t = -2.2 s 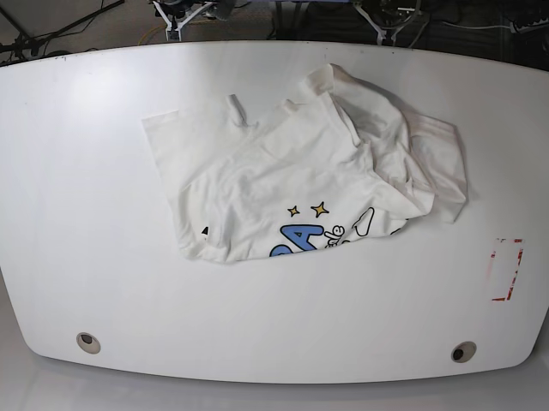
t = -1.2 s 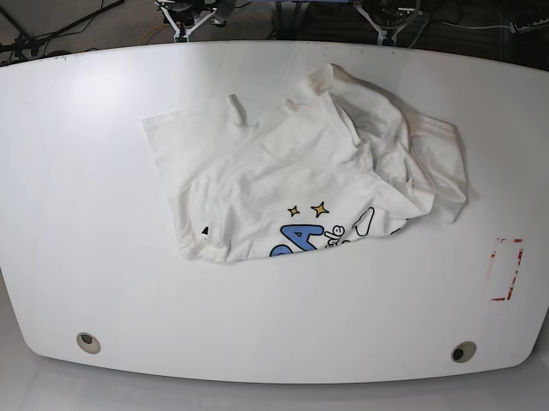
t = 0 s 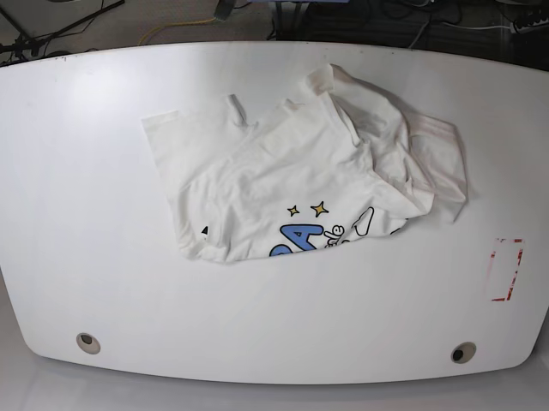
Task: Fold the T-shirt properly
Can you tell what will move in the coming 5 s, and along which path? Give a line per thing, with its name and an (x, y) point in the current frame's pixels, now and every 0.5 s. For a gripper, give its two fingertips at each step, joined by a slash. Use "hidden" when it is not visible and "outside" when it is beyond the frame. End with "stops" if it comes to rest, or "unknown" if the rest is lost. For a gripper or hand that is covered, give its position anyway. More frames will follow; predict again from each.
robot's left gripper: outside (442, 12)/(423, 6) (472, 36)/(452, 34) (473, 46)/(453, 44) (478, 57)/(446, 55) (481, 77)/(449, 75) (477, 81)/(445, 80) (477, 90)/(445, 89) (477, 99)/(445, 99) (480, 115)/(449, 115) (516, 140)/(487, 148)
robot's right gripper: outside outside (179, 38)/(143, 35) (199, 105)/(162, 109) (207, 173)/(169, 183) (210, 213)/(177, 219) (232, 216)/(201, 220) (253, 211)/(222, 218) (246, 202)/(217, 208) (223, 214)/(223, 214) (216, 223)/(215, 223)

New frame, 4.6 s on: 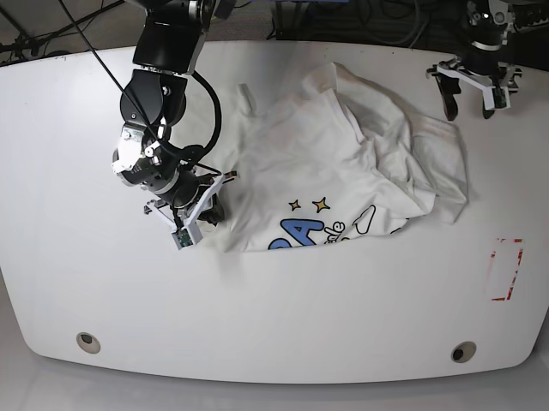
white printed T-shirt: (305, 164) (305, 164) (305, 164) (305, 164) (305, 164) (305, 164) (303, 164) (300, 162) (298, 161) (296, 195) (309, 264)
robot's left gripper: (491, 121)/(459, 122) (516, 144)/(487, 152) (513, 144)/(484, 153) (513, 144)/(484, 152) (506, 147)/(477, 154) (511, 161)/(476, 171) (499, 173)/(461, 182) (473, 170)/(435, 172) (441, 182)/(439, 182) (460, 227)/(458, 227) (493, 302)/(491, 302)
robot's right gripper: (220, 219)/(219, 219) (217, 223)/(215, 223) (227, 210)/(207, 214) (225, 200)/(206, 203) (239, 200)/(228, 203) (233, 205)/(231, 206) (221, 219)/(219, 219) (213, 222)/(211, 222) (207, 221)/(205, 221) (187, 278)/(185, 279) (158, 360)/(156, 361)

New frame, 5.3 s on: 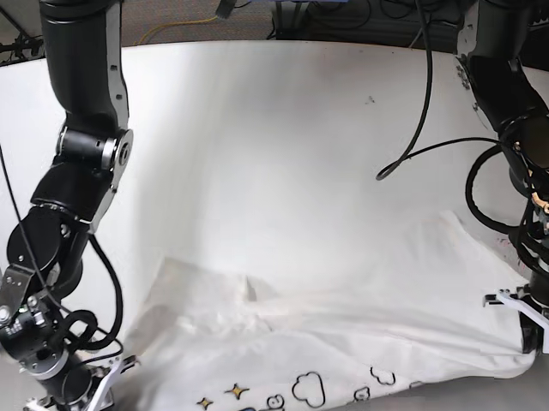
white printed T-shirt: (331, 332) (315, 291) (300, 250) (289, 216) (297, 212) (298, 207) (298, 207) (298, 206) (297, 199) (301, 200) (308, 211)
robot's left gripper: (533, 354)/(531, 354) (547, 367)/(546, 367) (486, 243)/(484, 242) (474, 191)/(472, 191) (494, 182)/(492, 181) (496, 184)/(494, 183) (495, 188)/(493, 187) (491, 188)/(489, 187) (512, 188)/(510, 188) (507, 204)/(505, 203) (515, 204)/(513, 204)
robot's right gripper: outside (84, 409)/(82, 409) (117, 245)/(115, 245) (126, 188)/(124, 188) (135, 189)/(104, 190) (137, 124)/(111, 123) (178, 125)/(152, 125) (183, 120)/(178, 119) (164, 113)/(161, 113) (162, 157)/(160, 158) (165, 187)/(163, 187)

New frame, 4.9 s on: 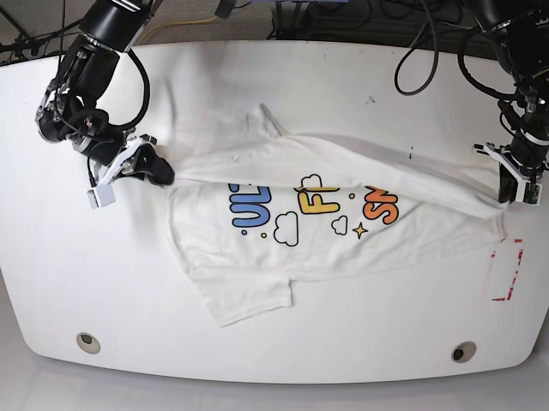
white printed T-shirt: (305, 210) (316, 215) (319, 209) (326, 211) (327, 211) (327, 211) (327, 211) (327, 211) (330, 215) stops
robot's left gripper: (509, 206)/(507, 205) (523, 177)/(521, 177) (521, 170)/(519, 169) (522, 161)/(521, 160) (534, 170)/(515, 166) outside/(529, 171) (546, 168)/(526, 167) (546, 168)/(525, 167) (546, 167)/(525, 167) (546, 167)/(525, 167) outside/(529, 177)
robot's right gripper: (166, 184)/(164, 184) (163, 162)/(161, 163) (164, 176)/(162, 176) (203, 197)/(201, 197) (197, 182)/(172, 189) (203, 126)/(182, 130) (236, 134)/(213, 138) (243, 132)/(240, 133) (224, 173)/(224, 174) (222, 222)/(221, 222) (197, 234)/(175, 239)

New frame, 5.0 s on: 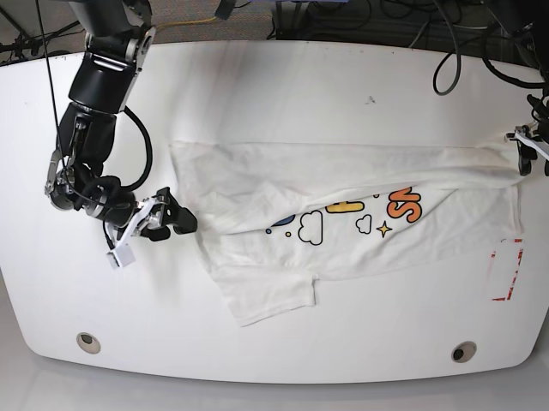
white printed T-shirt: (330, 215) (330, 215) (330, 215) (330, 215) (330, 215) (330, 215) (330, 215) (330, 215) (330, 215) (330, 212) (330, 197)
robot's left gripper: outside/(529, 177) outside/(539, 190) outside/(535, 178) (541, 143)/(520, 143) outside/(536, 133) (540, 137)/(521, 140) (537, 143)/(517, 144) (532, 143)/(523, 143) (533, 136)/(523, 136) (533, 152)/(531, 152) (543, 170)/(542, 170)
robot's right gripper: (197, 234)/(175, 239) (178, 171)/(154, 180) (186, 158)/(164, 161) (195, 158)/(173, 161) (195, 158)/(174, 161) (194, 158)/(172, 161) (200, 166)/(188, 167) (195, 168)/(193, 168) (195, 168)/(194, 168) (188, 167)/(187, 167) (173, 151)/(171, 151)

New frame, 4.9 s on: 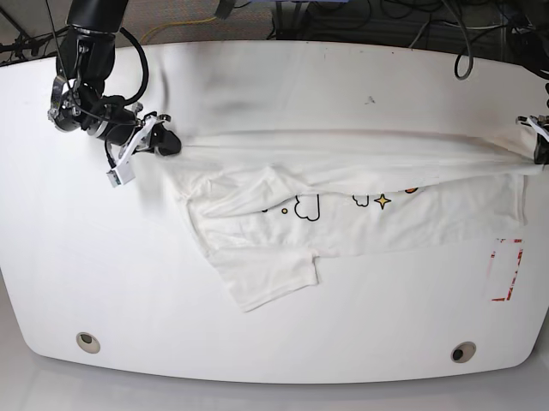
white printed T-shirt: (331, 199) (327, 190) (323, 181) (325, 177) (326, 176) (324, 175) (315, 161) (305, 148) stops
robot's left gripper: (544, 170)/(542, 169) (541, 172)/(532, 169) outside/(532, 168) outside outside/(535, 146) (529, 131)/(508, 130) (527, 133)/(521, 133) (537, 123)/(522, 120) outside/(539, 147) (544, 160)/(520, 156) (532, 170)/(508, 165)
robot's right gripper: (176, 155)/(174, 155) (170, 132)/(168, 133) (170, 122)/(168, 123) (170, 120)/(168, 121) (171, 120)/(169, 121) (171, 121)/(169, 121) (162, 110)/(160, 111) (139, 92)/(137, 92) (153, 98)/(128, 107) (152, 141)/(127, 149) (156, 186)/(135, 189)

